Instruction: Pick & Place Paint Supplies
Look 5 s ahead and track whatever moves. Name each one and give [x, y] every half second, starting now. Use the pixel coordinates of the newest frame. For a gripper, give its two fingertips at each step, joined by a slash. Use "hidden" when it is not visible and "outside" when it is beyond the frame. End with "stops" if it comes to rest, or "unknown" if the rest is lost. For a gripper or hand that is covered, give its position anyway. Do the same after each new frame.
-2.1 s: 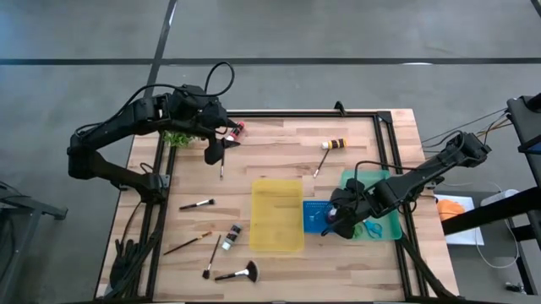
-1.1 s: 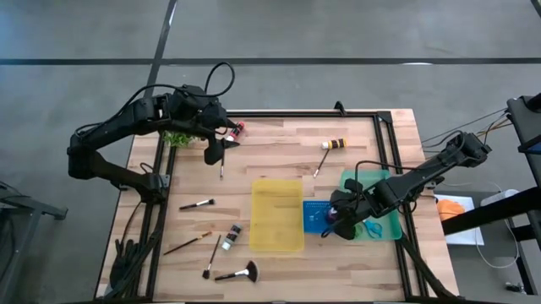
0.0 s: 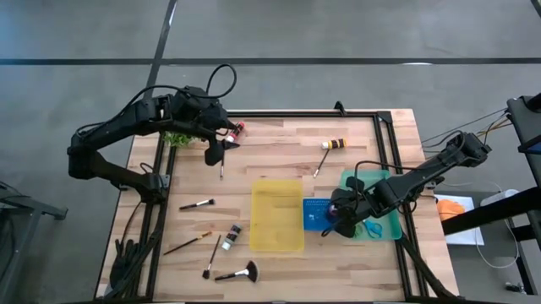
robot's right gripper: [334, 211]/[335, 206] [332, 215]/[334, 205] [333, 223]/[335, 212] [329, 195]/[334, 184] [333, 165]/[334, 156] [326, 150]/[327, 142] [328, 153]/[325, 142] [325, 154]/[323, 142] [325, 152]/[323, 141] [325, 152]/[324, 147] [291, 121]/[292, 116]

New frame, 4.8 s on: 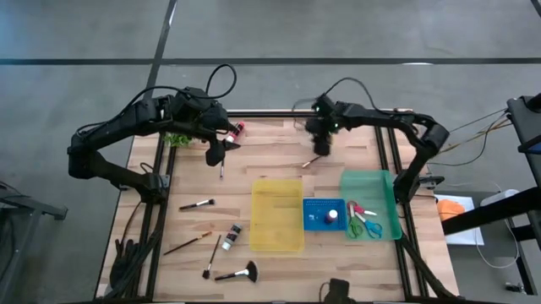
yellow paint bottle: hidden [287, 122] [287, 126] [284, 126] [282, 127] [280, 132] [277, 143] [274, 152] [273, 162] [271, 167] [271, 168]
robot's left gripper: [236, 130]/[239, 146] [237, 130]/[240, 147] [263, 137]/[266, 152] [281, 126]/[285, 144] [286, 130]/[289, 143] [286, 135]/[288, 141] [286, 140]/[287, 146] [272, 170]/[272, 175] [273, 171]/[272, 177] stops
robot's right gripper: [311, 141]/[312, 137] [280, 116]/[281, 113] [285, 118]/[284, 113] [282, 120]/[281, 115] [280, 121]/[279, 115] [279, 122]/[278, 117] [281, 127]/[278, 113] [301, 152]/[296, 135] [284, 168]/[277, 151] [275, 172]/[269, 158] [275, 169]/[272, 163]

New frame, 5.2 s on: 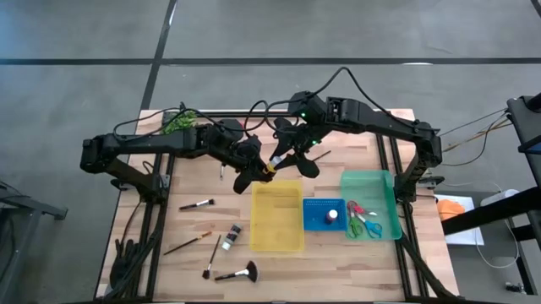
yellow paint bottle: [271, 168] [281, 172] [307, 184] [324, 195] [329, 203] [330, 206] stops
robot's left gripper: [272, 174]/[271, 180] [268, 172]/[265, 188] [261, 163]/[260, 179] stops
robot's right gripper: [275, 169]/[272, 163] [284, 171]/[281, 165] [309, 184]/[307, 177] [326, 196]/[327, 190] [329, 202]/[331, 196] [331, 204]/[332, 198] [332, 205]/[333, 200] [331, 205]/[333, 200] stops

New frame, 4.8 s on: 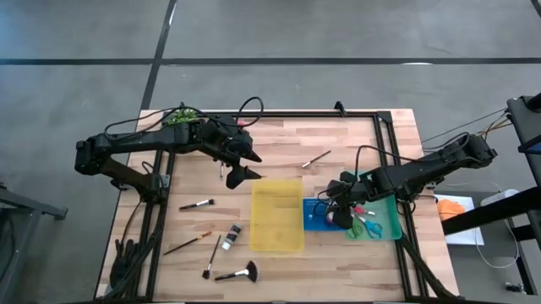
pink paint bottle: [236, 132] [236, 132] [236, 132] [236, 132] [236, 132] [237, 132] [254, 126] [272, 124] [284, 131] [290, 133] [293, 131]
robot's left gripper: [260, 161]/[260, 177] [260, 159]/[261, 175] [226, 142]/[232, 157] [230, 122]/[243, 131] [233, 124]/[244, 134] [232, 131]/[241, 138] [249, 133]/[253, 135] [276, 126]/[280, 123] [291, 134]/[294, 129] [293, 138]/[296, 133] [296, 134]/[299, 128]
robot's right gripper: [329, 210]/[331, 201] [327, 199]/[329, 190] [332, 179]/[335, 171] [333, 167]/[337, 159] [332, 166]/[337, 159] [332, 165]/[337, 158] [330, 170]/[333, 162] [310, 158]/[312, 146] [290, 156]/[290, 145] [287, 154]/[286, 143] [290, 146]/[290, 136]

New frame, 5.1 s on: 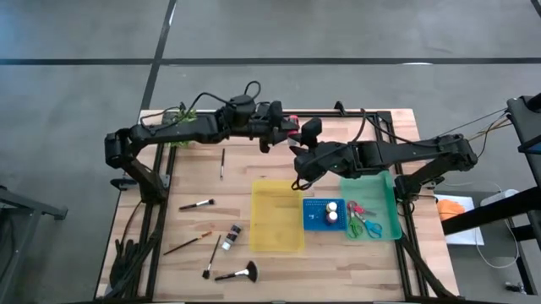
pink paint bottle: [293, 131] [293, 128] [293, 127] [294, 126] [296, 129] [305, 157] [314, 185] [317, 197] [315, 204] stops
robot's left gripper: [296, 133]/[299, 127] [295, 131]/[298, 124] [296, 131]/[299, 124] [296, 130]/[299, 123] [291, 118]/[297, 109] [270, 93]/[276, 86] [257, 87]/[263, 81] [255, 96]/[263, 90] stops
robot's right gripper: [291, 146]/[290, 136] [293, 144]/[292, 134] [293, 141]/[292, 132] [293, 138]/[292, 133] [294, 136]/[294, 131] [306, 142]/[308, 136] [314, 187]/[315, 181] [318, 201]/[319, 195] [316, 206]/[317, 200] stops

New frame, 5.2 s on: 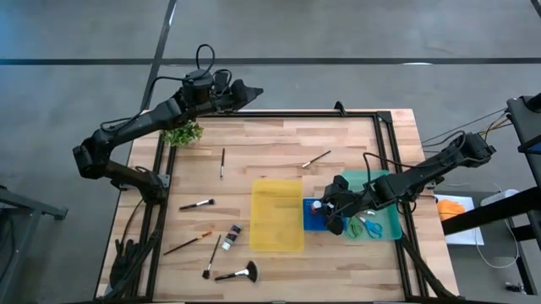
light blue paint bottle: [232, 236] [232, 236] [232, 236] [232, 236] [232, 236] [232, 236] [232, 236] [232, 236] [229, 236] [230, 212] [235, 179]
robot's left gripper: [256, 97]/[263, 91] [256, 97]/[263, 91] [256, 96]/[263, 91] [257, 97]/[263, 91] [259, 102]/[265, 101] [226, 170]/[236, 182] [220, 209]/[234, 216] [229, 222]/[243, 231] [227, 224]/[240, 232] [224, 218]/[230, 222] [238, 148]/[243, 146]
robot's right gripper: [315, 209]/[316, 203] [315, 206]/[317, 201] [315, 208]/[316, 203] [313, 208]/[315, 200] [310, 206]/[312, 197] [306, 194]/[307, 183] [313, 182]/[314, 170] [320, 178]/[321, 165] [324, 179]/[324, 166] [323, 175]/[324, 163] [318, 168]/[320, 155]

